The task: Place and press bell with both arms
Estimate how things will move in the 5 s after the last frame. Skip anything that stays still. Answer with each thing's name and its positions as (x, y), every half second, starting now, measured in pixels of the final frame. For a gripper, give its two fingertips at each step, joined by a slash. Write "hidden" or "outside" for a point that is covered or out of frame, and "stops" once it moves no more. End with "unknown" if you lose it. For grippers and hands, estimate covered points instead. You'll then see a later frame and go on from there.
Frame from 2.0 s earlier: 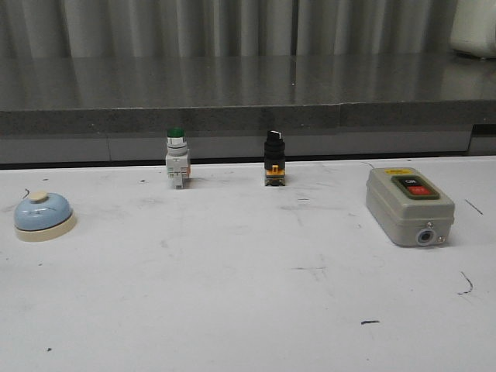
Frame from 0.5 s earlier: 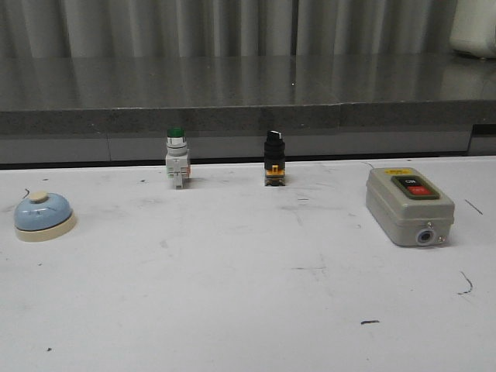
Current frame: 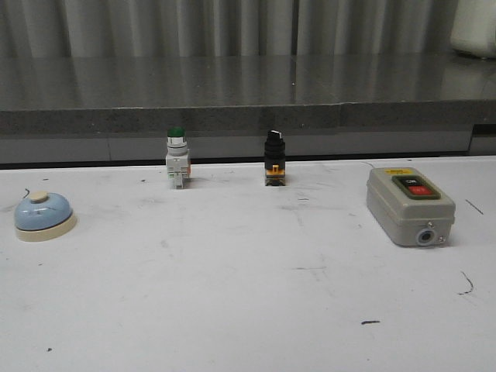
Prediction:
blue bell with cream base: (44, 217) (44, 217) (44, 217) (44, 217) (44, 217) (44, 217) (45, 217) (51, 218) (105, 221) (176, 226) (236, 229)
robot's left gripper: outside outside outside outside outside/(0, 157) (18, 193)/(65, 202) (27, 215)/(72, 224) (33, 221)/(72, 227) (131, 182)/(167, 193) (221, 216)/(257, 232) (225, 226)/(266, 243)

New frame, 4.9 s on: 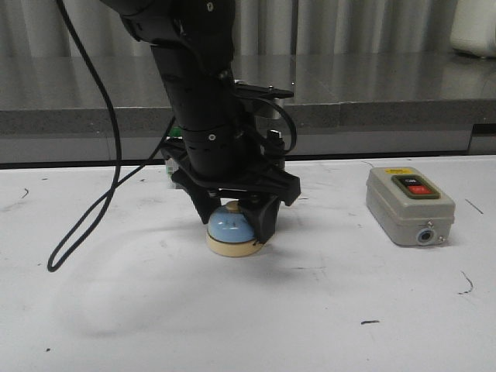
robot's left gripper: (225, 226)/(265, 243) (223, 171)/(267, 185) outside outside stops
robot's right gripper: outside outside outside outside outside outside outside (246, 113)/(246, 113) (231, 194)/(231, 194) (253, 5)/(253, 5) outside

